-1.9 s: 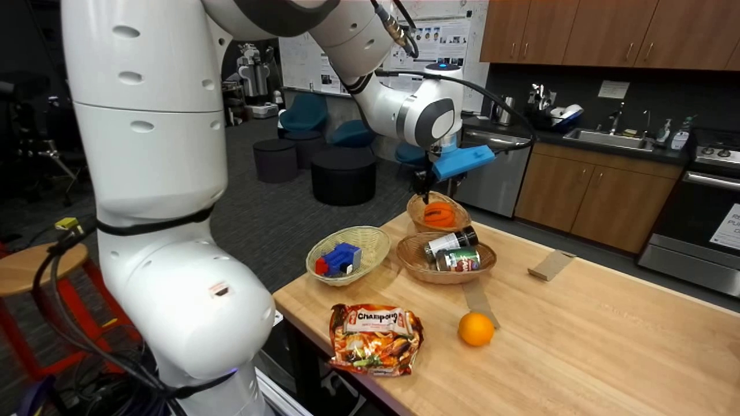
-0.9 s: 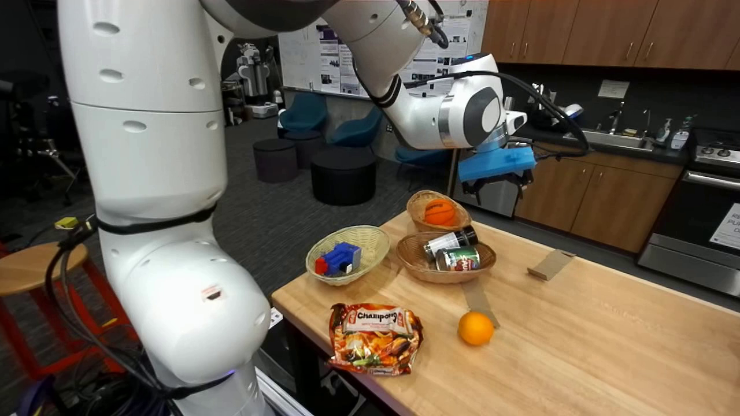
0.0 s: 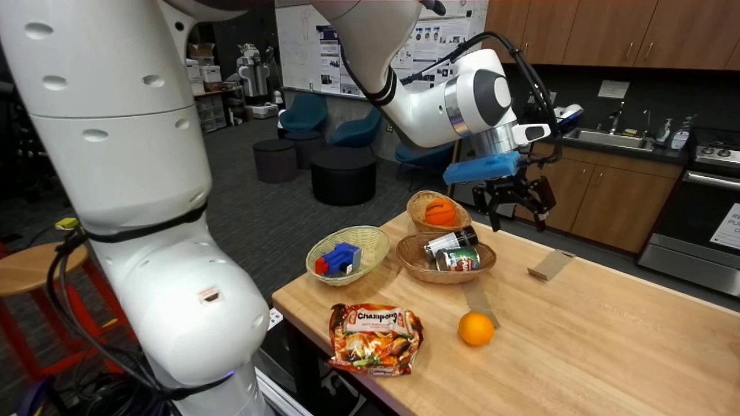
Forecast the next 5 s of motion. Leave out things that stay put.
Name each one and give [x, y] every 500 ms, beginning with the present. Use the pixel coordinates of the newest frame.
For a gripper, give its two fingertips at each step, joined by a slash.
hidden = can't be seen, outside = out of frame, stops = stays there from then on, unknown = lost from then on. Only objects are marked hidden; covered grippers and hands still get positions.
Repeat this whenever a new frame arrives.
gripper: [541, 232]/[499, 231] [531, 243]/[491, 240] [532, 243]/[492, 240] [532, 244]/[492, 241] [520, 268]/[481, 261] [471, 312]/[439, 298] [453, 323]/[433, 313] [444, 318]/[441, 317] [419, 293]/[419, 293] [403, 307]/[403, 307] [419, 326]/[419, 325]

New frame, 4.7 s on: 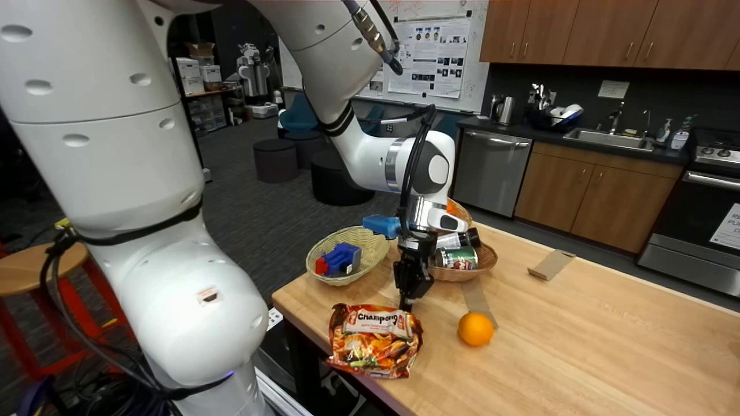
orange fruit: [475, 329] [475, 329] [492, 337] [492, 360] [492, 378] [493, 381] [491, 377] stops
gripper: [404, 315]/[404, 315] [429, 325]/[429, 325] [466, 324]/[466, 324] [484, 346]/[484, 346] [486, 345]/[486, 345] [472, 318]/[471, 317] [455, 294]/[455, 294] [459, 270]/[459, 270] [461, 267]/[461, 267] [470, 260]/[470, 260] [474, 261]/[474, 261]

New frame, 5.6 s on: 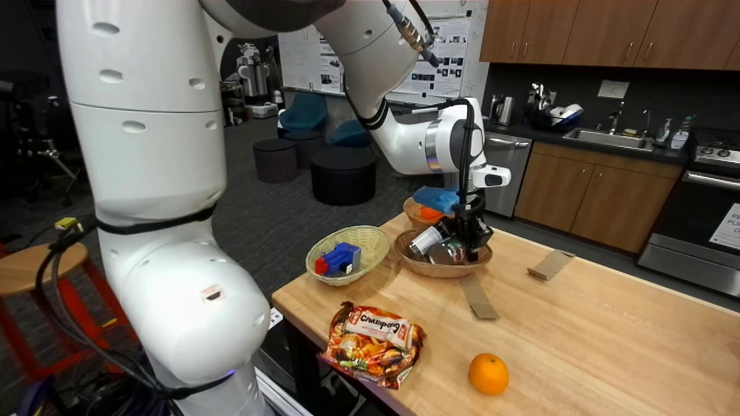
large oval brown wicker basket: [444, 253] [446, 253] [473, 276] [512, 305] [554, 333] [577, 343] stops
black and white can: [431, 237] [425, 236] [443, 253] [475, 272] [510, 294] [529, 302] stops
green labelled can: [449, 251] [446, 251] [469, 271] [503, 296] [542, 322] [561, 331] stops
strip of grey tape: [478, 296] [478, 299] [502, 335] [540, 379] [581, 400] [606, 406] [611, 403] stops
gripper: [473, 261]/[473, 261] [475, 272]/[475, 272] [501, 300]/[500, 300] [543, 340]/[543, 340] [593, 378]/[593, 377] [622, 390]/[618, 388] [628, 382]/[615, 375] [621, 345]/[588, 334] [619, 299]/[578, 293] [572, 254]/[537, 251] [514, 226]/[485, 221]

